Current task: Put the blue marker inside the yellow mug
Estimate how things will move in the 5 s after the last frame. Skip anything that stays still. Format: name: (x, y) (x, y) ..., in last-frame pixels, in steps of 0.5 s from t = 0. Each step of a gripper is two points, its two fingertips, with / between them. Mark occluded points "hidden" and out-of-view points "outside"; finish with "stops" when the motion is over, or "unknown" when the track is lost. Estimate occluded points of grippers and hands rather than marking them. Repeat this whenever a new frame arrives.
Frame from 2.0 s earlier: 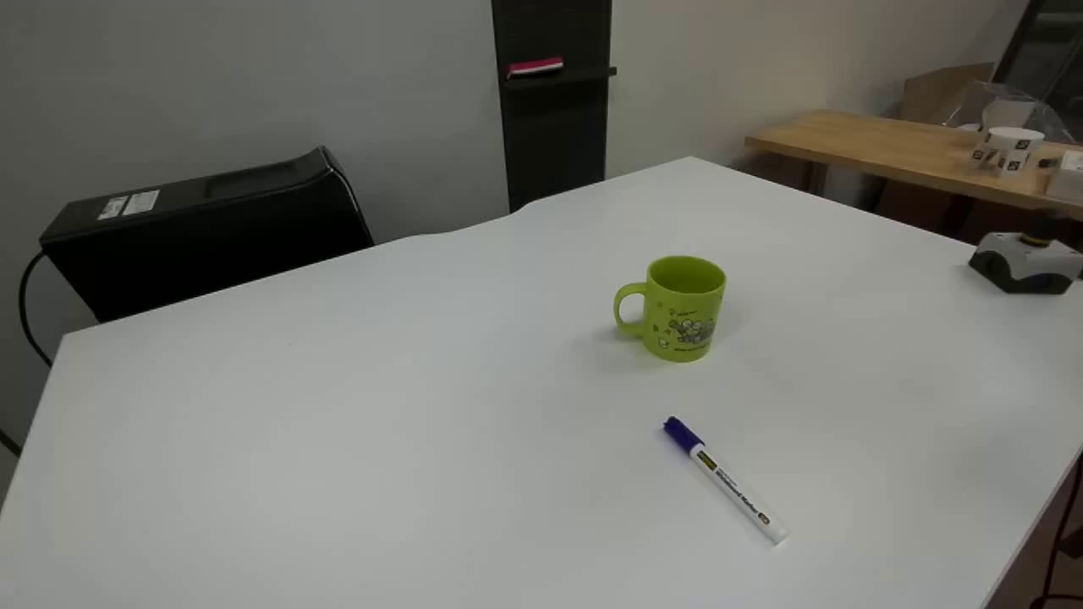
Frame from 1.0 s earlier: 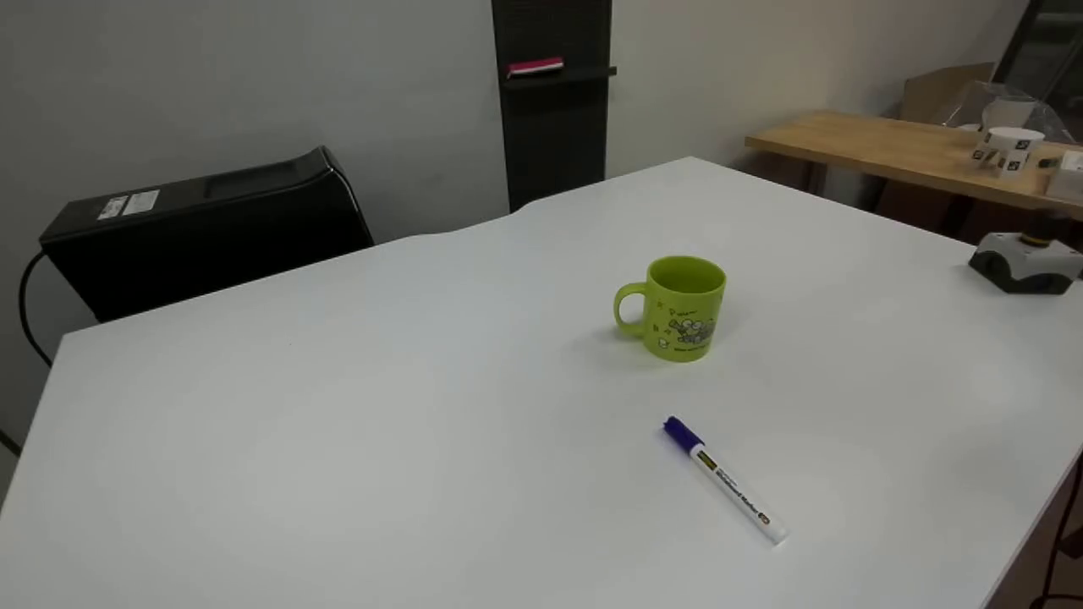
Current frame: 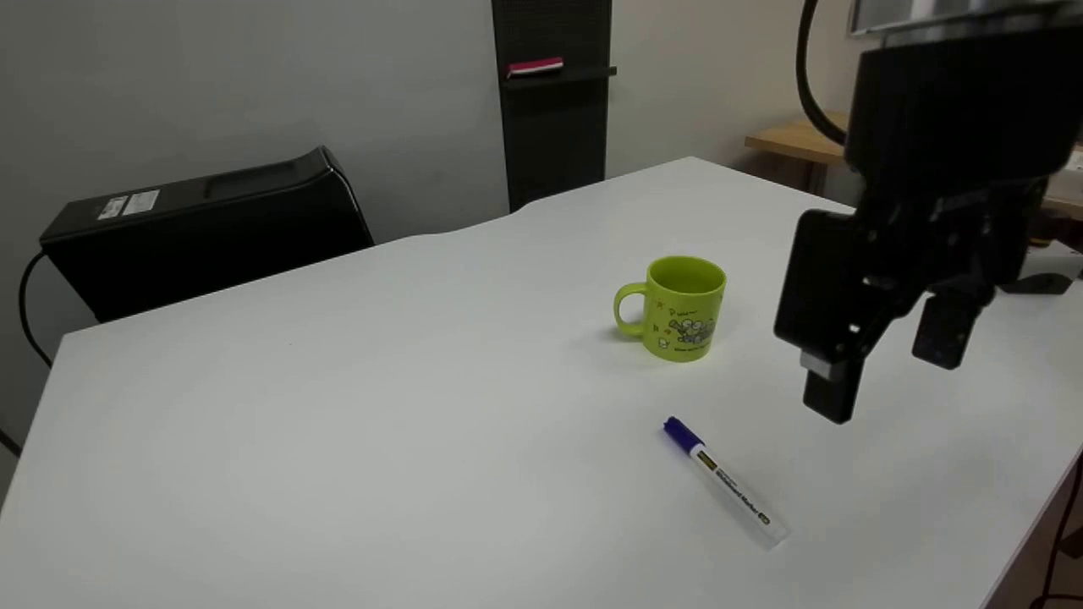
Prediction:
black two-finger gripper: (828, 414)/(937, 360) (772, 455)/(870, 406) (717, 464)/(802, 418) (705, 473)/(781, 427) (702, 487)/(772, 445) (695, 480)/(770, 437) (688, 472)/(769, 430) (683, 467)/(769, 425) (692, 496)/(780, 450) (709, 506)/(794, 463) (733, 508)/(786, 481)

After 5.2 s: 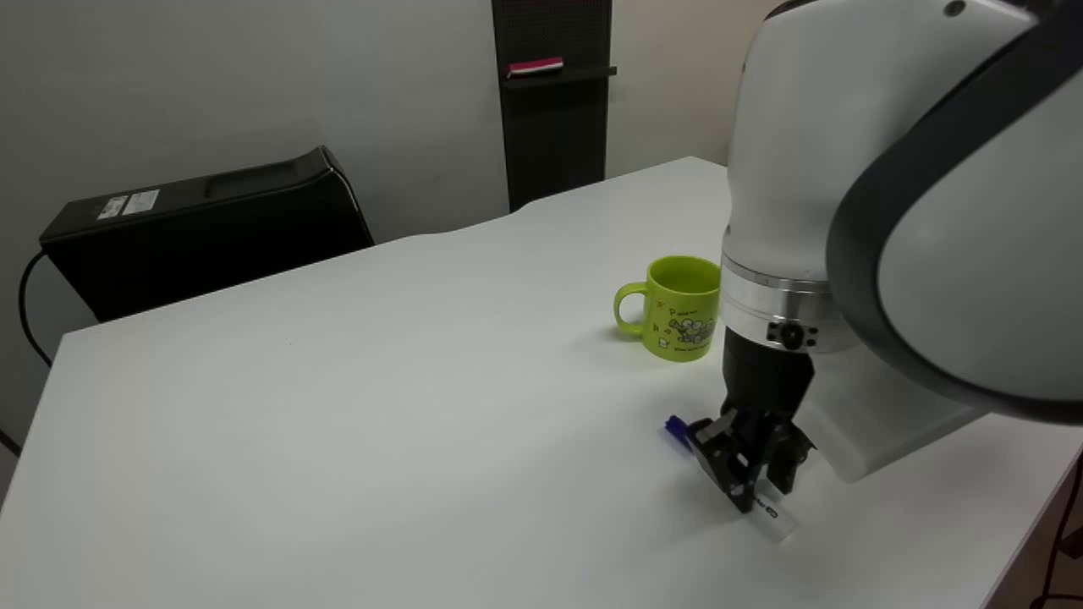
white marker with blue cap: (733, 477) (741, 421) (750, 365) (759, 307) (764, 228) (743, 237) (721, 238) (701, 250) (705, 275) (714, 303) (725, 319)
yellow-green mug: (679, 308) (679, 308) (679, 308) (679, 308) (679, 308) (679, 308) (679, 308) (679, 308) (680, 309) (692, 322) (708, 334)
black two-finger gripper: (745, 507)/(778, 489) (751, 446)/(782, 432) (757, 385)/(787, 375) (764, 321)/(791, 315) (765, 233)/(792, 229) (737, 237)/(768, 236) (710, 238)/(739, 240) (690, 251)/(718, 254) (695, 278)/(722, 281) (706, 302)/(734, 305) (707, 307)/(753, 316)

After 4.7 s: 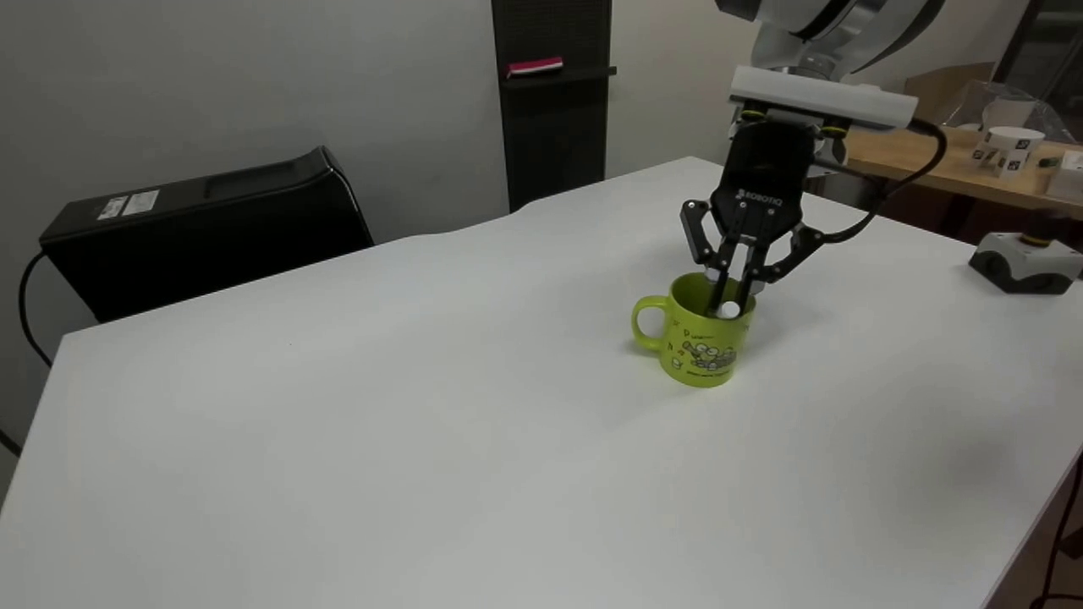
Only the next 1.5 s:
white marker with blue cap: (719, 313) (730, 324) stops
yellow-green mug: (701, 330) (715, 338) (720, 340) (724, 342)
black two-finger gripper: (711, 311)/(739, 315) (704, 303)/(765, 318) (686, 261)/(769, 271) (668, 220)/(772, 223)

